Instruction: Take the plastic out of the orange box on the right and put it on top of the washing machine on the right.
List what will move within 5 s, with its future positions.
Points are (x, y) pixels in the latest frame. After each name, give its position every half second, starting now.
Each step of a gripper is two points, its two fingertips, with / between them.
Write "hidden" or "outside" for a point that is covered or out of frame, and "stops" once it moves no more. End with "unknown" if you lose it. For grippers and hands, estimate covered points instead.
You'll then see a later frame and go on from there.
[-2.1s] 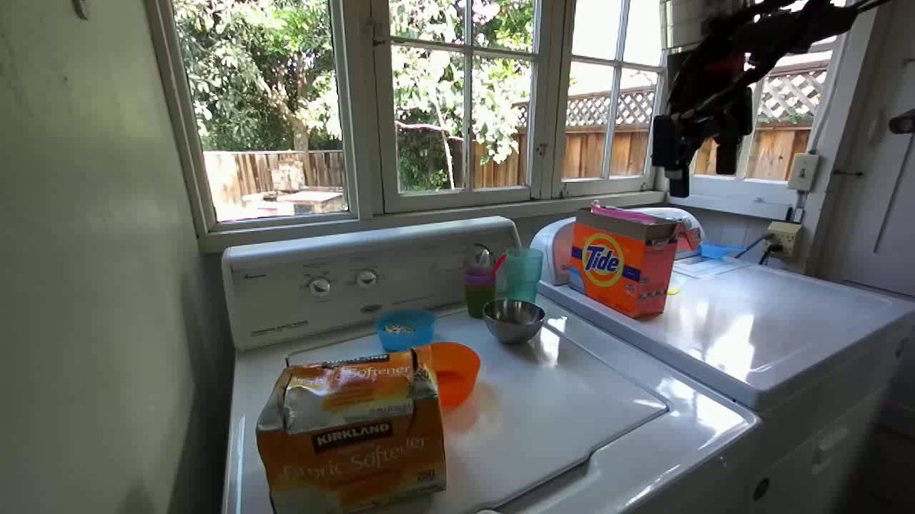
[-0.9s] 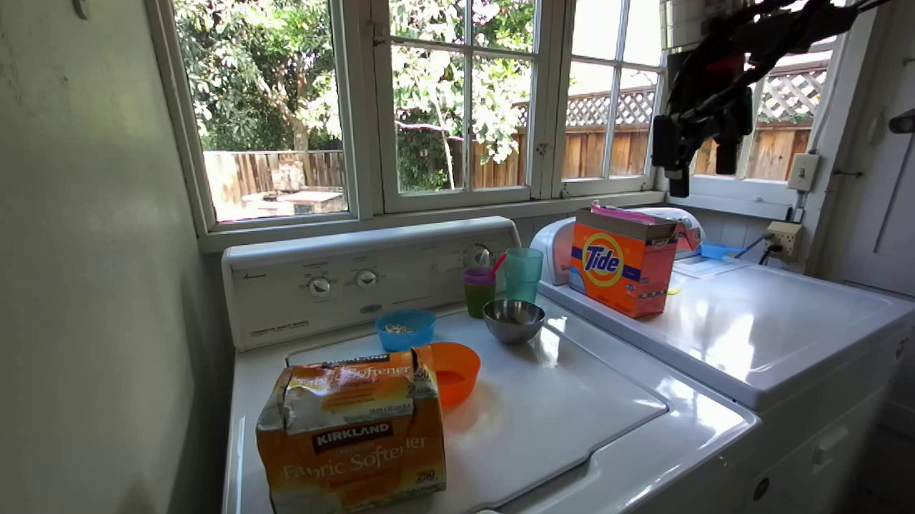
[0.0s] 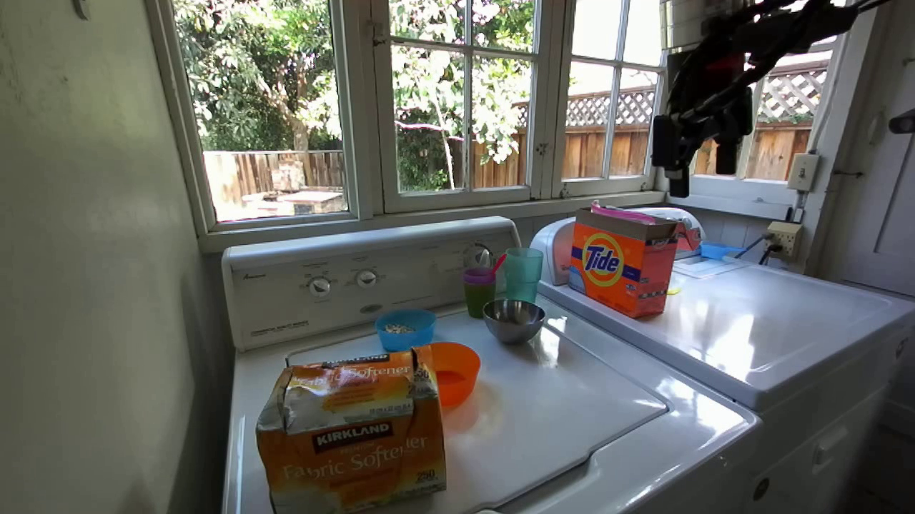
gripper: (724, 174)/(682, 196) (713, 175)/(667, 194) (689, 165)/(643, 178) (660, 156)/(618, 168) (665, 151)/(626, 165) (671, 161)/(634, 177) (673, 167)/(636, 184) (671, 187)/(635, 205) (664, 194)/(632, 212) (661, 192)/(630, 211) (645, 196)/(621, 213)

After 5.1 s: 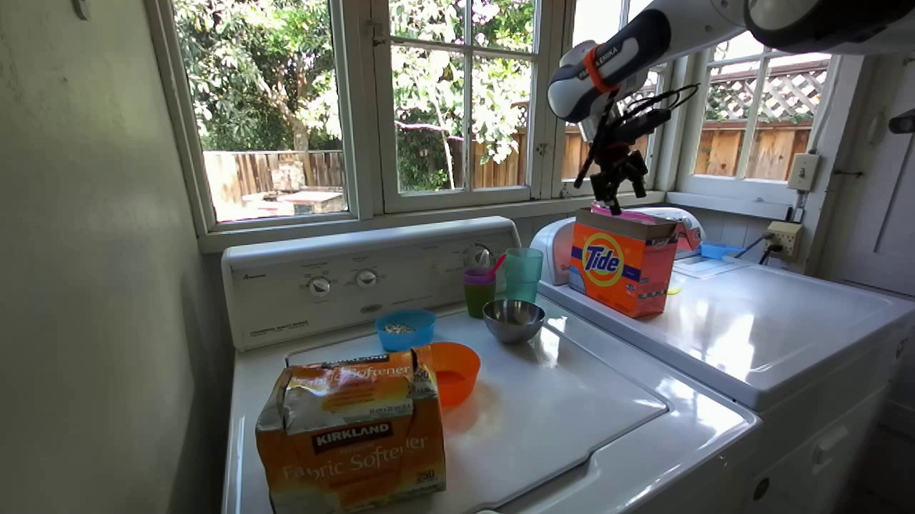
clear plastic zip bag with pink seal: (626, 258) (626, 258) (626, 258) (626, 258) (625, 258) (625, 256) (624, 248) (624, 241) (629, 206) (637, 157) (645, 109)
gripper: (642, 197)/(619, 214) (645, 198)/(623, 214) (644, 196)/(620, 213) (647, 197)/(621, 214) (645, 207)/(618, 223) (637, 217)/(625, 224) (630, 222)/(629, 222) (624, 208)/(624, 209) (626, 173)/(625, 173) (637, 109)/(637, 109) (665, 56)/(664, 57)

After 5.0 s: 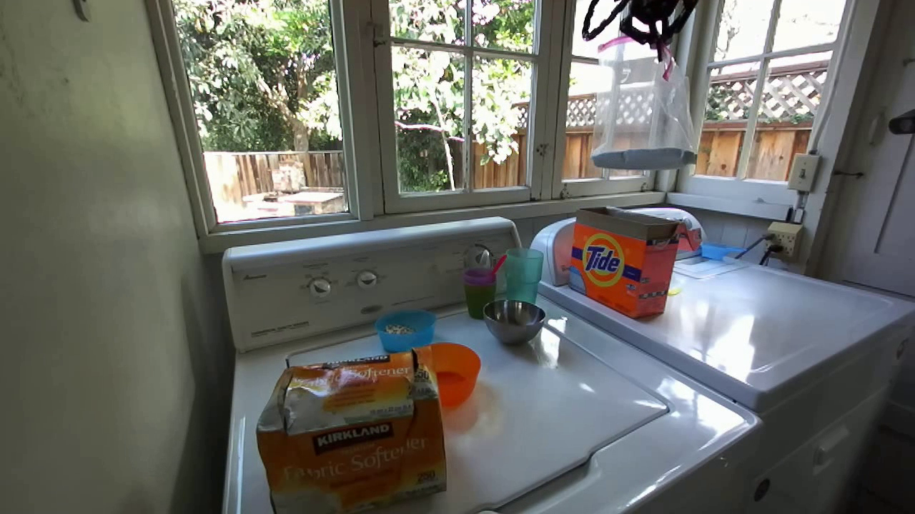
clear plastic zip bag with pink seal: (645, 109) (662, 127) (709, 168) (732, 196) (713, 240) (721, 243) (739, 229) (738, 227) (733, 236) (732, 241) (722, 250)
gripper: (665, 56)/(664, 57) (693, 71)/(691, 71) (731, 104)/(730, 104) (757, 122)/(756, 121) (731, 186)/(730, 186) (741, 190)/(740, 190) (735, 184)/(735, 184) (743, 180)/(743, 180) (746, 187)/(746, 187) (744, 192)/(744, 192) (742, 205)/(741, 205)

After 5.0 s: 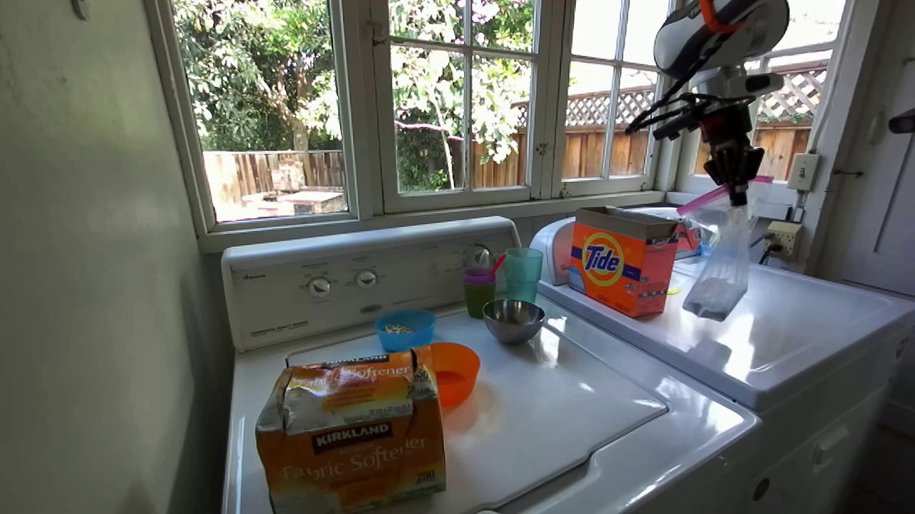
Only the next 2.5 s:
clear plastic zip bag with pink seal: (722, 250) (727, 265) (726, 263) (724, 267) (726, 273) (730, 278)
gripper: (742, 205)/(741, 205) (737, 222)/(737, 222) (729, 223)/(729, 223) (728, 229)/(728, 229) (739, 229)/(739, 229) (745, 230)/(732, 231)

